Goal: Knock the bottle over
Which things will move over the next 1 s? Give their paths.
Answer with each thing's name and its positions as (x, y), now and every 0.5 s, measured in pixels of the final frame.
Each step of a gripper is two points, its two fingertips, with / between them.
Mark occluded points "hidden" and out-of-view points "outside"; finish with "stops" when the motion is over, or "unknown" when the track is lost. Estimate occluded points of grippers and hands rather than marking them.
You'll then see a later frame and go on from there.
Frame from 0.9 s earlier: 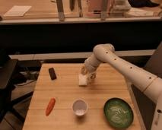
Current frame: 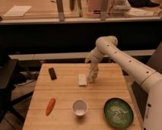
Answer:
clear plastic bottle: (93, 74) (106, 75) (114, 88)
robot's right gripper: (92, 72)/(83, 59) (98, 71)/(91, 60) (92, 68)/(90, 65)

